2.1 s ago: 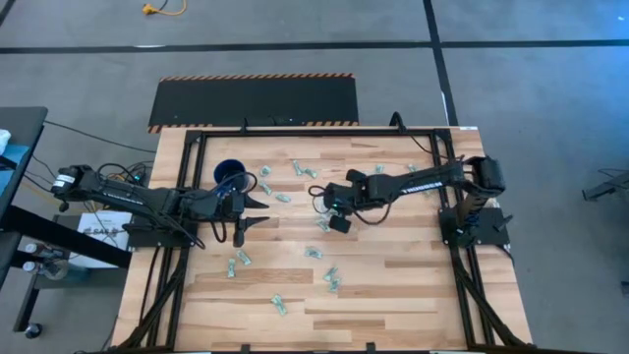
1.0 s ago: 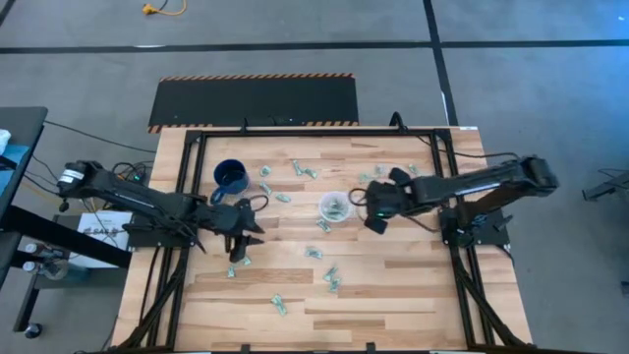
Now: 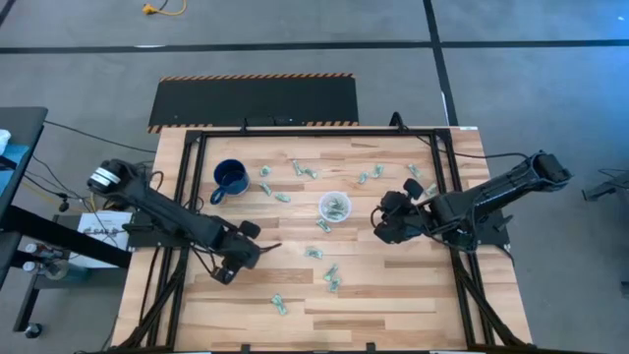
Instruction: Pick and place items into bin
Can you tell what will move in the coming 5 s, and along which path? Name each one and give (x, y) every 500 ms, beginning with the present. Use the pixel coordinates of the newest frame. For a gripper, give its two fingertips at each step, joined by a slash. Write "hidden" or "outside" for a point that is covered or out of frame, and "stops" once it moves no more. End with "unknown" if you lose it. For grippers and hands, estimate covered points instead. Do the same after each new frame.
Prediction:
green wrapped candy: hidden hidden hidden hidden (320, 225) (339, 206) stops
robot's left gripper: (249, 256)/(244, 264) (248, 254)/(243, 262) (248, 255)/(244, 261) (262, 252)/(262, 252) (322, 223)/(322, 223) (338, 205)/(338, 205) (339, 206)/(339, 208) (326, 210)/(326, 216) (253, 240)/(255, 247) (229, 254)/(233, 260) (227, 263)/(231, 269)

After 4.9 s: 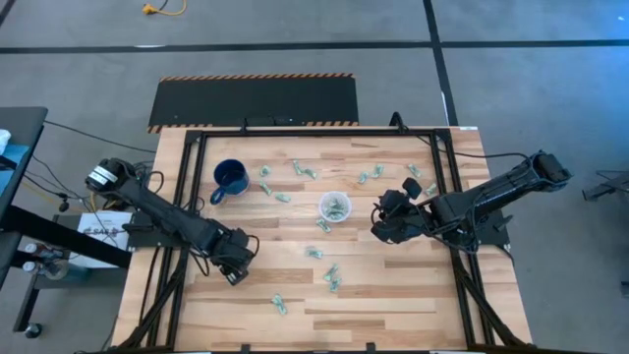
green wrapped candy: hidden hidden hidden hidden hidden hidden (306, 220) (328, 200) (331, 202) (333, 206) (333, 207)
robot's left gripper: (227, 262)/(231, 267) (226, 260)/(233, 268) (226, 258)/(234, 266) (227, 264)/(235, 272) (230, 266)/(234, 270) (254, 258)/(254, 258) (316, 216)/(316, 216) (334, 195)/(334, 195) (335, 195)/(335, 196) (334, 194)/(335, 200) (305, 225)/(305, 233)
robot's right gripper: (375, 204)/(379, 198) (375, 203)/(379, 198) (375, 204)/(379, 198) (379, 206)/(383, 201) (376, 206)/(380, 201) (374, 204)/(378, 199) (370, 214)/(372, 208) (363, 216)/(365, 210) stops

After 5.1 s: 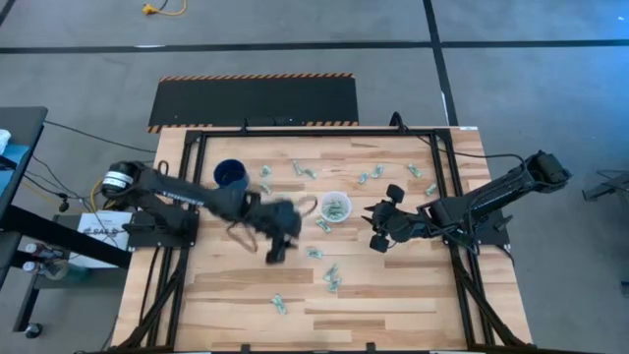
green wrapped candy: (279, 304) (279, 304) (279, 304) hidden hidden hidden hidden (327, 228) (335, 208) stops
robot's left gripper: (299, 239)/(298, 248) (276, 287)/(273, 296) (281, 298)/(276, 307) (285, 302)/(279, 314) (288, 301)/(281, 313) (286, 304)/(284, 307) (291, 295)/(291, 296) (325, 240)/(325, 240) (338, 199)/(338, 199) stops

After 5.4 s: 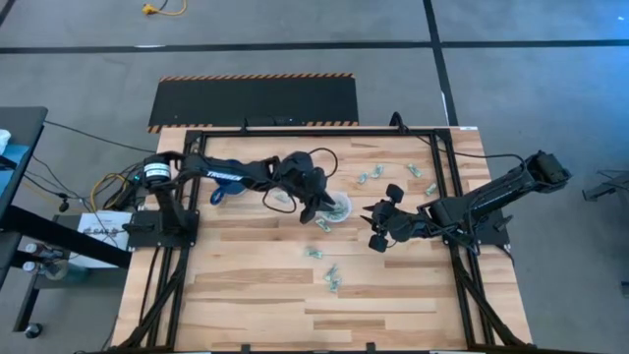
green wrapped candy: (313, 253) (313, 253) (313, 253) (314, 253) (314, 253) (316, 251) (323, 235) (330, 220) (335, 206) stops
robot's left gripper: (335, 204)/(334, 210) (316, 238)/(314, 244) (314, 247)/(312, 254) (313, 246)/(311, 256) (314, 248)/(313, 259) (314, 245)/(313, 255) (316, 248)/(315, 249) (328, 227)/(328, 228) (334, 206)/(334, 206) (332, 206)/(332, 212) (317, 206)/(317, 214)
robot's right gripper: (361, 216)/(363, 209) (361, 216)/(363, 209) (360, 216)/(363, 209) (360, 216)/(363, 209) (361, 216)/(363, 209) (361, 216)/(363, 209) (361, 216)/(363, 209) (361, 216)/(363, 209) (365, 214)/(367, 208) (362, 210)/(365, 204) (361, 194)/(365, 190)

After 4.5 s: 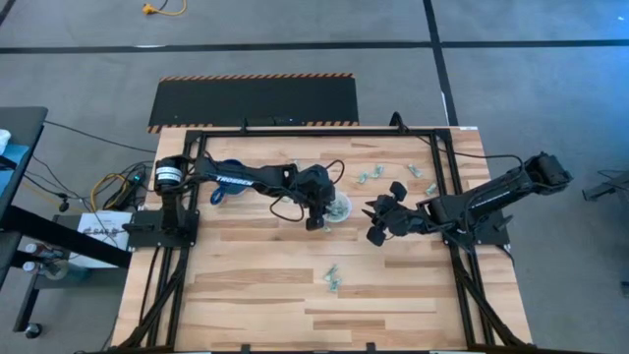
robot's left gripper: (332, 206)/(332, 212) (317, 206)/(317, 214) (301, 224)/(300, 233) (299, 230)/(299, 239) stops
robot's right gripper: (362, 210)/(365, 204) (361, 194)/(365, 190) (368, 168)/(372, 165) (359, 172)/(364, 170) (362, 176)/(367, 175) (360, 184)/(366, 181) (356, 181)/(365, 178) (359, 176)/(361, 176) (360, 182)/(360, 182) (340, 213)/(340, 213) (338, 217)/(338, 215)

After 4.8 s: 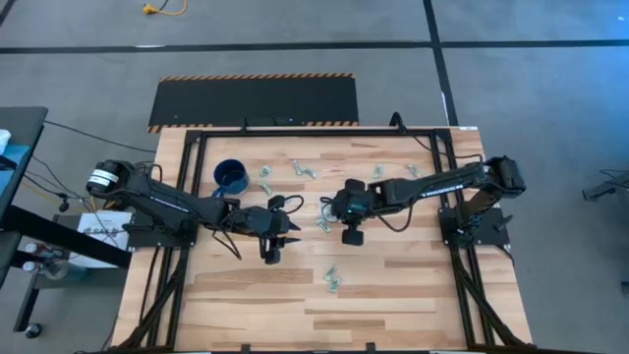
robot's right gripper: (338, 217)/(338, 216) (338, 214)/(339, 209) (360, 183)/(364, 179) (378, 165)/(383, 164) (375, 168)/(381, 167) (376, 171)/(381, 170) (376, 171)/(381, 172) (372, 175)/(378, 175) (374, 175)/(375, 175) (371, 173)/(371, 173) (351, 204)/(351, 204)

